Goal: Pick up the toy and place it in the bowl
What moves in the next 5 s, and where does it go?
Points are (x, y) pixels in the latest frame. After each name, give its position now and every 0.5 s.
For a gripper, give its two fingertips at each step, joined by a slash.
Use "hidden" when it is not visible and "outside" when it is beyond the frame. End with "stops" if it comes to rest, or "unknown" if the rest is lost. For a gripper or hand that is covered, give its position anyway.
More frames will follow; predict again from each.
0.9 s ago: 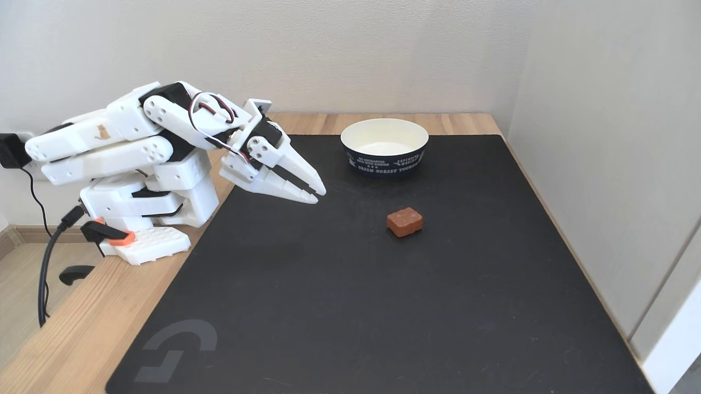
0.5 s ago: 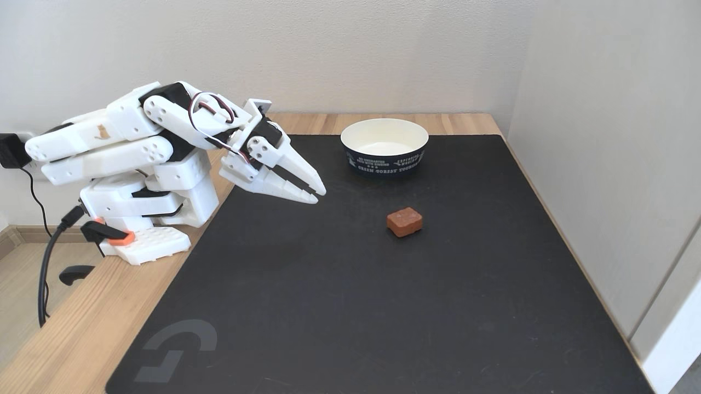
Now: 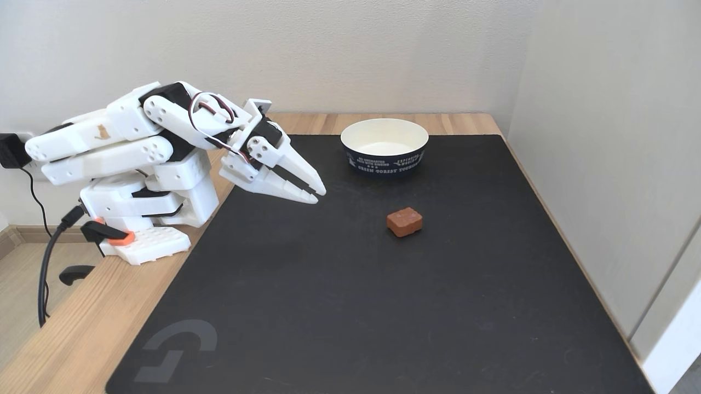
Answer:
gripper: (319, 202)/(319, 201) (319, 202)/(319, 201) (319, 202)/(319, 201) (319, 202)/(319, 201) (319, 206)/(340, 181) (314, 201)/(340, 170) (329, 177)/(370, 150) (370, 220)/(414, 212) (381, 223)/(420, 211) (380, 232)/(419, 219) (384, 251)/(408, 244)

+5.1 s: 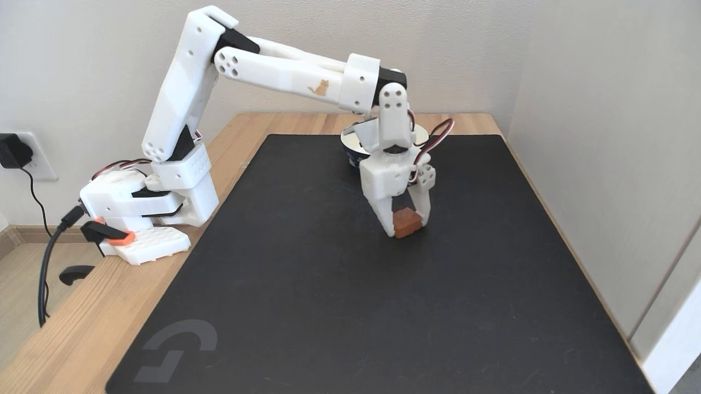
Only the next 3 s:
brown toy block: (405, 222) (417, 212) (395, 135) (380, 127) (386, 137) (397, 146) (403, 152)
gripper: (387, 250)/(396, 247) (411, 221)/(418, 218) (397, 129)/(402, 125) (377, 141)/(383, 136) (388, 118)/(392, 113) (342, 127)/(343, 126) (329, 186)/(330, 186)

